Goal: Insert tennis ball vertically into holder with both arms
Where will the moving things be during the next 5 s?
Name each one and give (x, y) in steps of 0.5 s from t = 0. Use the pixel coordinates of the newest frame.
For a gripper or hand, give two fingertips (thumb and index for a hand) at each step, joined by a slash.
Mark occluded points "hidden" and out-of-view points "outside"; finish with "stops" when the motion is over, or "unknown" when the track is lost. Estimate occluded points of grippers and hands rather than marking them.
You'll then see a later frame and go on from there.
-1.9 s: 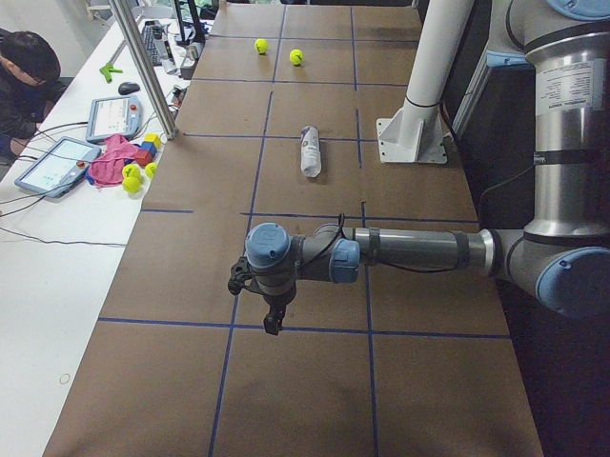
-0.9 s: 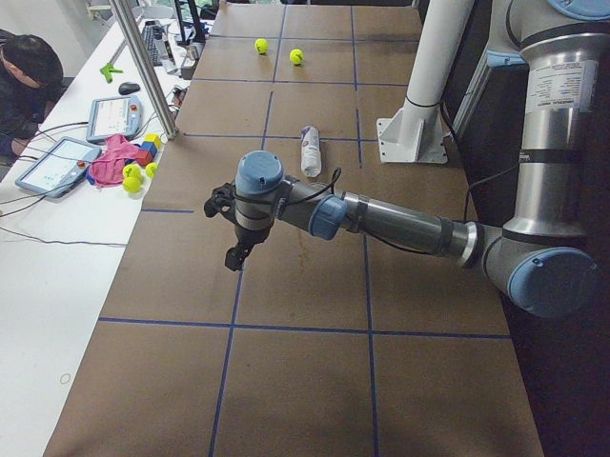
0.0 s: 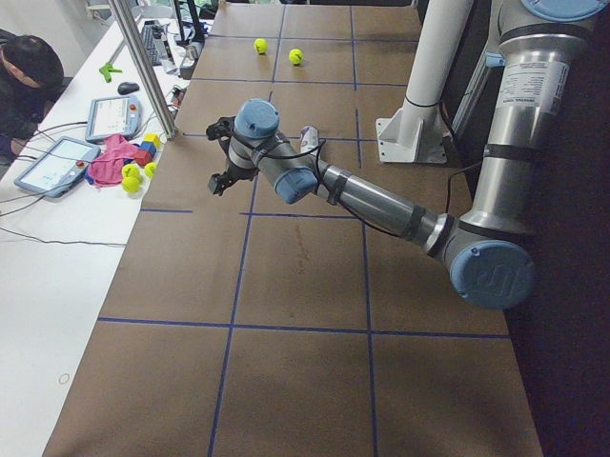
robot's left gripper: (222, 186)/(250, 174) (241, 139)/(268, 131) (269, 119)/(293, 111) (288, 116)/(311, 111) (301, 123)/(324, 122) (303, 125)/(324, 126) (304, 131)/(325, 131) (302, 135)/(323, 136) (302, 141)/(322, 142) stops

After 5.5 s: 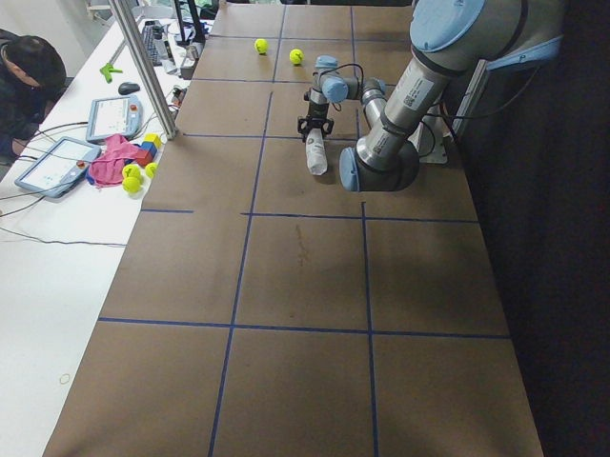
clear tennis ball can: (315, 150) (312, 128) (308, 105) (307, 85) (304, 77) (299, 98) (300, 108) (300, 117) stops
robot's left gripper: (305, 143)/(320, 144) (304, 113)/(321, 115) (297, 86)/(313, 87) (297, 63)/(314, 60) (294, 53)/(313, 49) (288, 83)/(306, 79) (288, 97)/(305, 93) (291, 103)/(308, 98) (291, 105)/(308, 101) stops
robot's right gripper: (304, 4)/outside (304, 4)/outside (303, 4)/outside (303, 4)/outside (303, 4)/outside (303, 3)/outside (303, 3)/outside (303, 3)/outside (302, 4)/outside (299, 8)/(295, 1) (297, 20)/(293, 13)

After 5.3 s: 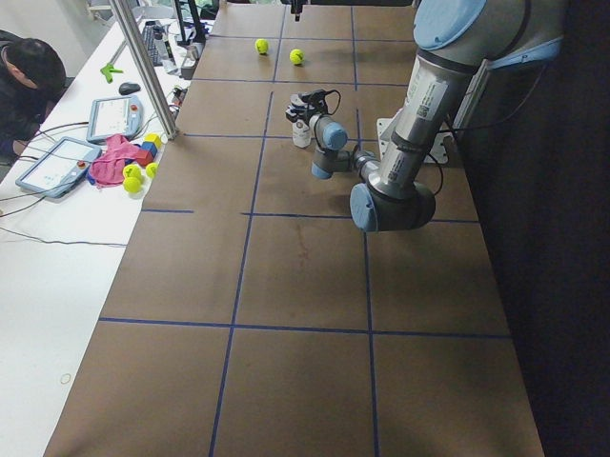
yellow tennis ball: (295, 57) (295, 57) (295, 57) (295, 57) (295, 57) (295, 56) (293, 54) (292, 54) (291, 58) (291, 62) (295, 71)
robot's right gripper: (297, 30)/(292, 23) (297, 44)/(292, 36) (296, 53)/(291, 44) (296, 59)/(291, 50) (299, 63)/(294, 54) (299, 64)/(294, 56) (298, 64)/(294, 58) (290, 58)/(287, 53) (282, 59)/(281, 55) (292, 70)/(292, 65) (304, 83)/(304, 77)

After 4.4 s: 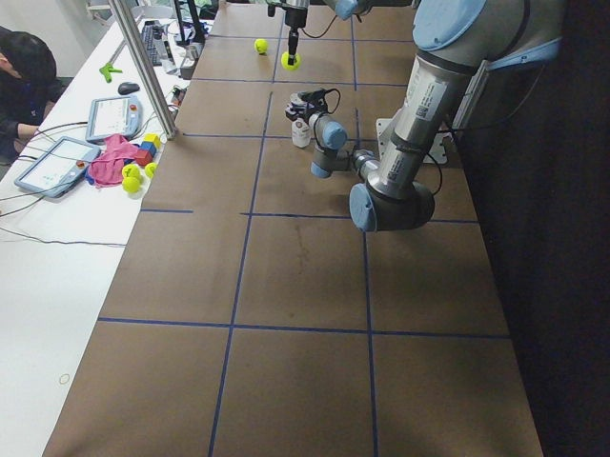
yellow tennis ball: (291, 61) (294, 70) (298, 78) (300, 91) (300, 113) (299, 135) stops
hand on the left: (36, 129)/(38, 133) (39, 122)/(41, 127) (42, 116)/(44, 121) (43, 113)/(46, 118) (40, 119)/(43, 124) (37, 125)/(39, 130) (40, 106)/(43, 111) (45, 87)/(49, 92) (63, 79)/(67, 83) (69, 76)/(72, 80) (69, 76)/(72, 80)
hand on the right: outside outside outside (42, 104)/(48, 109) (43, 105)/(49, 110) (45, 106)/(50, 110) (51, 98)/(53, 105) (58, 89)/(58, 97) (67, 73)/(71, 79) stops
robot's right gripper: (290, 68)/(290, 63) (304, 82)/(304, 76) (302, 91)/(303, 84) (299, 93)/(300, 86) (300, 93)/(300, 83) (296, 89)/(296, 79) (283, 73)/(281, 63) (271, 49)/(265, 39) (265, 32)/(257, 22) (260, 39)/(252, 30) (267, 43)/(259, 35)

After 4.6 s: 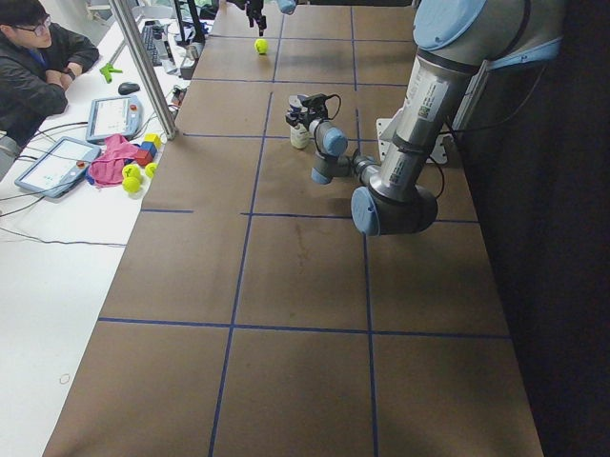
robot's right gripper: (261, 40)/(252, 32) (268, 44)/(260, 36) (271, 49)/(262, 42) (272, 52)/(264, 44) (271, 51)/(263, 43) (268, 51)/(259, 42) (268, 52)/(260, 43) (269, 55)/(261, 46) (267, 55)/(261, 48) (258, 50)/(253, 43) (258, 55)/(255, 48)

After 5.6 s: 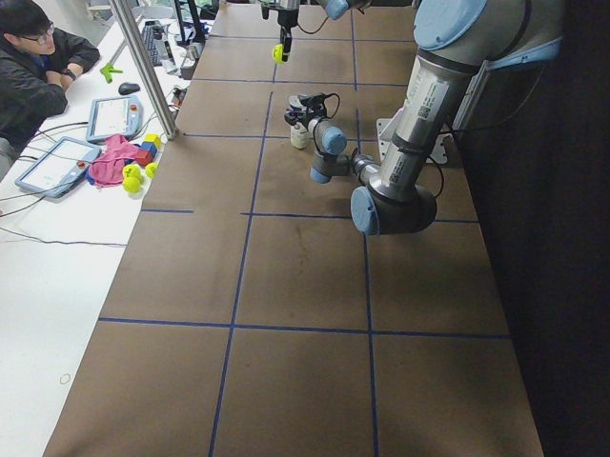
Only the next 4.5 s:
yellow tennis ball: (280, 53) (307, 77) (304, 86) (301, 96) (298, 105) (299, 116) (299, 125) stops
robot's left gripper: (288, 111)/(309, 105) (288, 110)/(309, 105) (288, 110)/(309, 105) (289, 111)/(309, 105) (289, 111)/(309, 106) (289, 112)/(309, 106) (288, 109)/(309, 103) (287, 98)/(308, 92) (282, 92)/(304, 86) (279, 90)/(301, 85)
robot's right gripper: (287, 68)/(286, 61) (309, 87)/(309, 80) (309, 94)/(309, 86) (303, 96)/(303, 87) (304, 96)/(303, 84) (304, 96)/(303, 83) (304, 94)/(303, 82) (300, 90)/(299, 78) (291, 78)/(288, 66) (278, 47)/(274, 36)

